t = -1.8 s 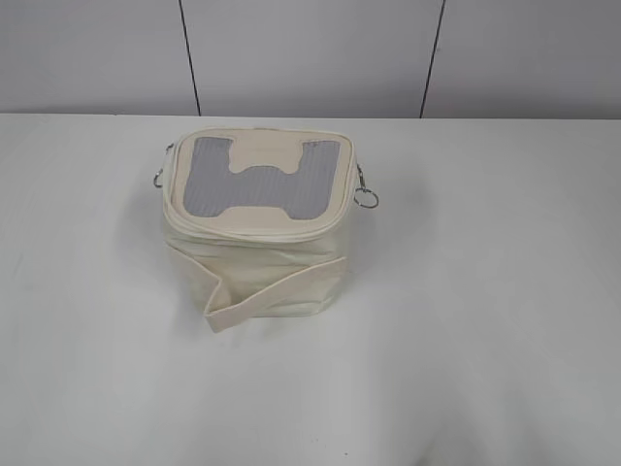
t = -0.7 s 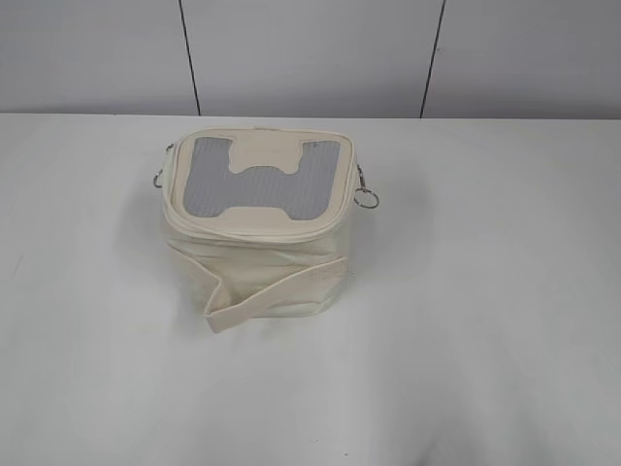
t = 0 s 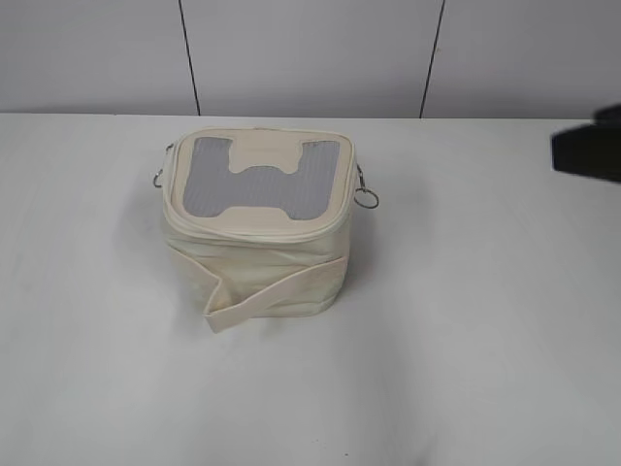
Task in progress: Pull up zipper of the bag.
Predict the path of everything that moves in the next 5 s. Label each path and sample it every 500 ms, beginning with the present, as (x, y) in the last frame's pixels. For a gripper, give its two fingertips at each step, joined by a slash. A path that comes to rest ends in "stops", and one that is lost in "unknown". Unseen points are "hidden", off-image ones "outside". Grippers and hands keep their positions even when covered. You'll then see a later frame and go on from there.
robot's left gripper: outside outside outside outside (30, 173)/(61, 171) (117, 165)/(139, 181) (137, 168)/(158, 186) (158, 180)/(158, 180) (128, 205)/(128, 205) (188, 288)/(188, 288) (288, 303)/(288, 303)
robot's right gripper: (564, 137)/(598, 118) (307, 62)/(324, 50) (229, 110)/(243, 98) (215, 139)/(227, 129) (220, 137)/(222, 135) (219, 137)/(222, 136) (219, 138)/(221, 136) (219, 138)/(221, 136) (219, 138)/(221, 137) stops

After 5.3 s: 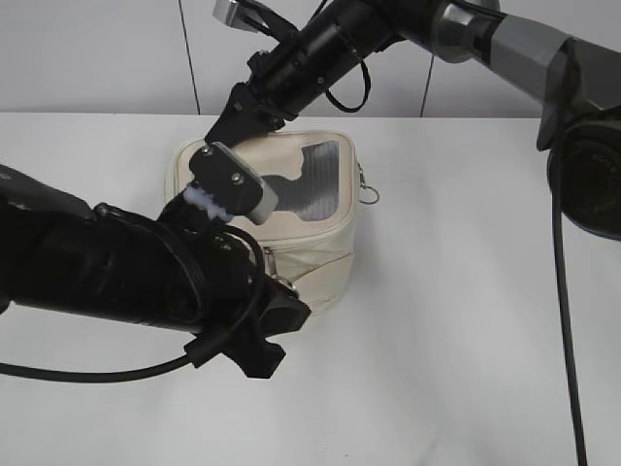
robot's left gripper: (296, 304)/(303, 312) (195, 255)/(226, 271) (104, 101)/(128, 101) (280, 78)/(296, 84) (313, 127)/(325, 138) (314, 144)/(316, 147) (316, 145)/(317, 147) stops
robot's right gripper: (217, 142)/(221, 140) (268, 100)/(286, 104) (337, 93)/(354, 99) (407, 187)/(427, 183) (396, 184)/(415, 176) (386, 190)/(402, 180) (384, 197)/(400, 181) (366, 210)/(381, 196) (357, 203)/(372, 190) (349, 203)/(350, 203) (384, 235)/(385, 235)

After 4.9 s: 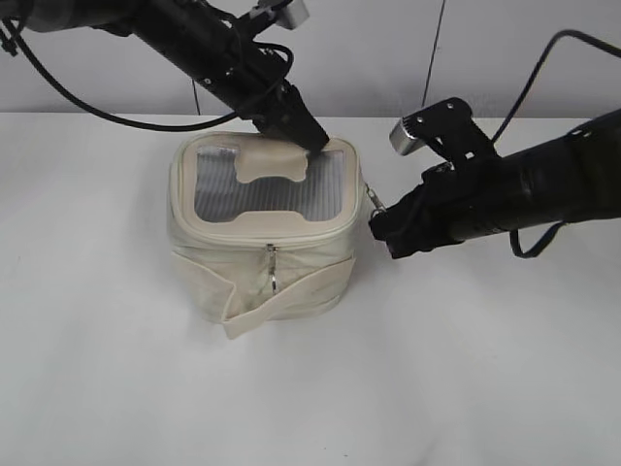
cream zippered bag with mesh lid: (263, 226) (261, 224) (260, 222) (256, 213) (256, 207) (254, 203) (249, 198) stops
robot's left gripper: (318, 145)/(319, 146) (319, 145)/(320, 146) (331, 155)/(333, 156) (326, 143)/(328, 143) (331, 142)/(333, 142) (332, 138)/(334, 139) (349, 127)/(352, 127) (309, 98)/(325, 96) (130, 51)/(153, 51) outside outside
robot's right gripper: (382, 230)/(383, 229) (320, 288)/(320, 288) (222, 289)/(223, 288) (201, 253)/(202, 252) (221, 292)/(221, 292) (200, 259)/(201, 258) (173, 304)/(197, 292) (322, 332)/(359, 312) outside outside outside

